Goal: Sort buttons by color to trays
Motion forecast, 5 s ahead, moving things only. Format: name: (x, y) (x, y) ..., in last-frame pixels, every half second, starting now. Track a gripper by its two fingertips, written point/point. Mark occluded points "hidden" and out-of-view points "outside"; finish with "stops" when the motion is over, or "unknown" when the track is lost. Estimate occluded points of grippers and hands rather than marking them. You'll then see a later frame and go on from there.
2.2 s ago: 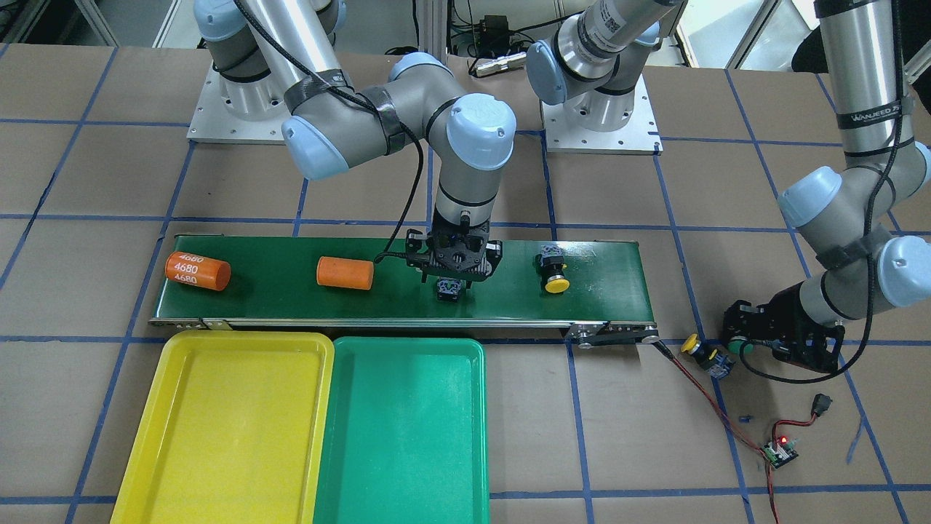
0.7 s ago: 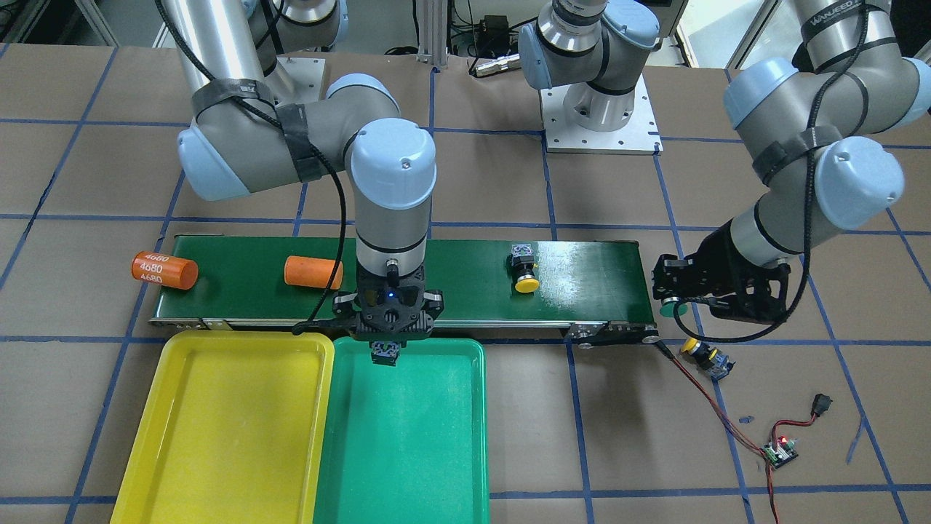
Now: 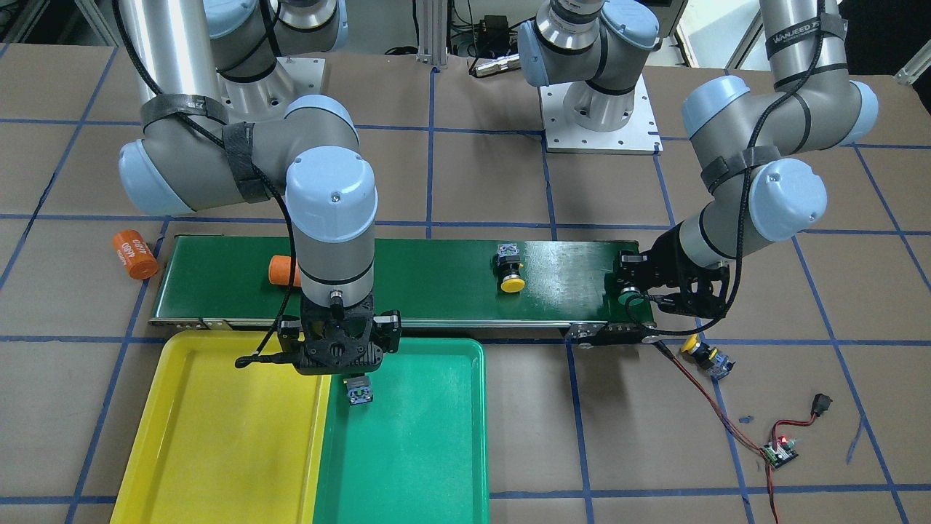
plain orange cylinder: (297, 272) (286, 271) (276, 271) (266, 271) (256, 271) (246, 271) (235, 271) (224, 271) (213, 271) (201, 270) (188, 269)
yellow push button: (509, 269) (500, 269) (490, 269) (479, 269) (470, 269) (459, 270) (447, 272) (435, 275) (405, 290) (326, 340) (251, 388)
green push button: (628, 285) (615, 284) (604, 284) (595, 283) (586, 283) (576, 282) (566, 282) (556, 282) (546, 282) (536, 282) (526, 282)
yellow push button: (707, 355) (707, 355) (707, 355) (707, 355) (707, 355) (709, 352) (714, 343) (719, 334) (713, 321) (673, 296) (635, 272)
robot's left gripper: (636, 286)/(615, 283) (646, 286)/(603, 280) (699, 302)/(647, 299) (772, 333)/(721, 341) (760, 354)/(718, 373) (737, 357)/(700, 379) (731, 351)/(701, 372) (736, 359)/(724, 367) (721, 323)/(705, 328) (666, 281)/(648, 281) (643, 288)/(626, 286)
robot's right gripper: (369, 365)/(318, 368) (376, 358)/(309, 362) (386, 343)/(319, 346) (444, 302)/(380, 302) (492, 265)/(436, 263) (472, 257)/(423, 254) (459, 262)/(414, 259) (456, 264)/(416, 262) (427, 275)/(402, 275) (341, 309)/(311, 312) (264, 370)/(230, 377)

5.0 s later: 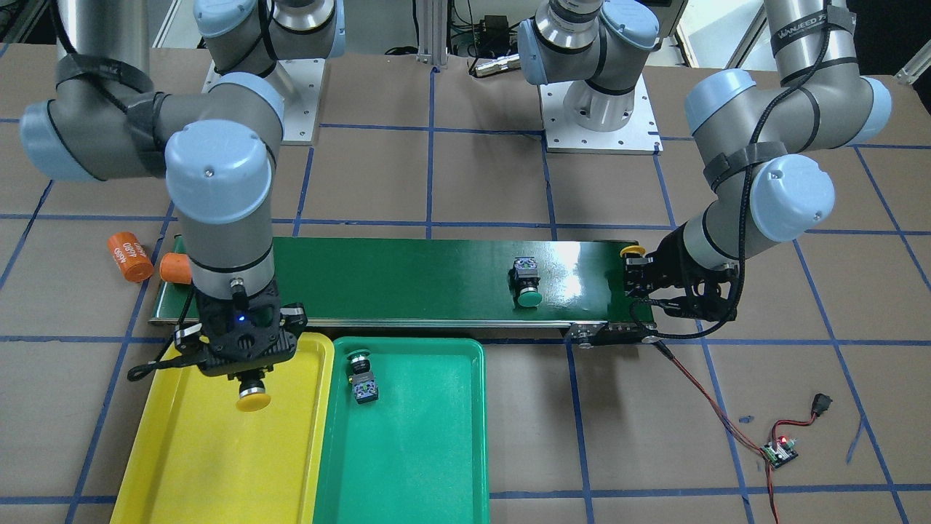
plain orange cylinder: (189, 269) (177, 269) (166, 269) (151, 271) (135, 275) stops
yellow push button: (252, 387) (246, 409) (240, 432) (237, 442) stops
green push button: (527, 282) (517, 282) (508, 282) (498, 282) (489, 282) (480, 282) (472, 282) (461, 291) (450, 304) (435, 320) (405, 353)
yellow push button: (636, 272) (626, 278) (617, 284) (607, 287) (597, 287) (588, 287) (579, 287) (570, 287) (560, 287) (550, 287) (539, 287)
robot's left gripper: (644, 287)/(626, 285) (641, 296)/(623, 294) (668, 296)/(618, 289) (724, 254)/(661, 250) (720, 198)/(655, 197) (697, 180)/(633, 178) (693, 176)/(630, 174) (691, 177)/(628, 175) (687, 179)/(624, 177) (673, 178)/(610, 175) (672, 176)/(609, 173)
robot's right gripper: (267, 366)/(234, 373) (241, 419)/(209, 428) (261, 396)/(189, 413) (313, 322)/(241, 330) (411, 277)/(346, 277) (467, 263)/(409, 261) (495, 283)/(441, 283) (478, 287)/(437, 288) (459, 305)/(436, 306) (455, 326)/(430, 327) (422, 361)/(395, 363)

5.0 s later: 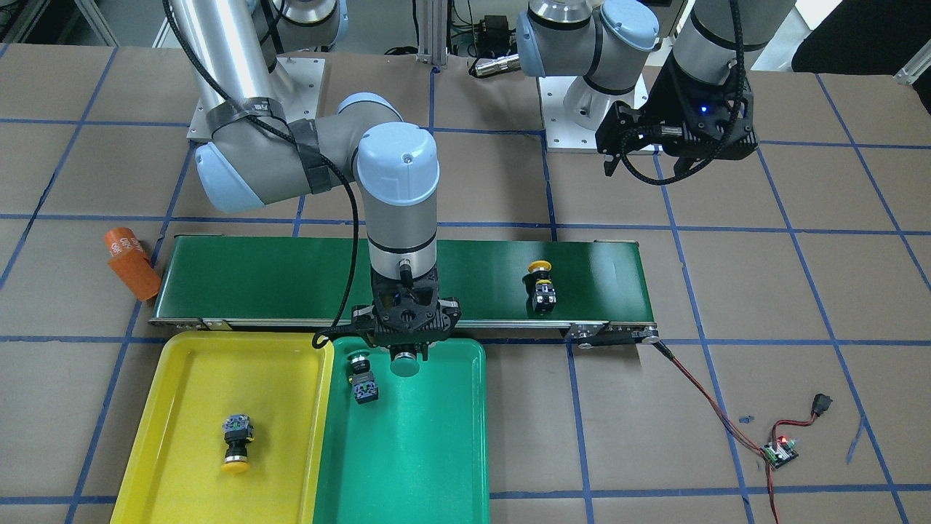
green push button: (404, 351) (410, 382) (416, 412) stops
yellow push button: (540, 287) (530, 287) (520, 287) (511, 286) (501, 286) (491, 285) (482, 285) (472, 285) (463, 286) (443, 295) (398, 320)
robot's right gripper: (423, 358)/(396, 361) (423, 394)/(394, 397) (451, 361)/(391, 366) (486, 281)/(428, 282) (508, 259)/(453, 255) (511, 262)/(460, 256) (505, 293)/(452, 293) (484, 302)/(436, 301) (469, 305)/(446, 305) (462, 310)/(442, 311) (404, 341)/(382, 344)

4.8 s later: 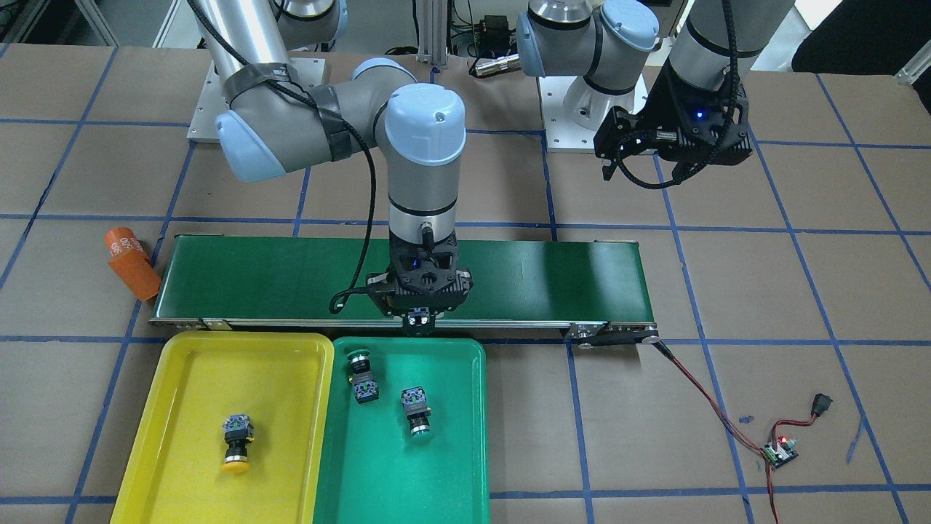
yellow push button: (419, 307) (356, 345) (293, 383) (246, 413) (252, 418) (258, 424) stops
robot's right gripper: (429, 328)/(407, 330) (337, 371)/(312, 376) (273, 405)/(248, 412) (262, 428)/(237, 436) (275, 425)/(235, 438) (284, 411)/(214, 434) (270, 348)/(192, 369) (258, 261)/(175, 275) (242, 211)/(155, 220) (256, 180)/(173, 185) (271, 152)/(192, 155)

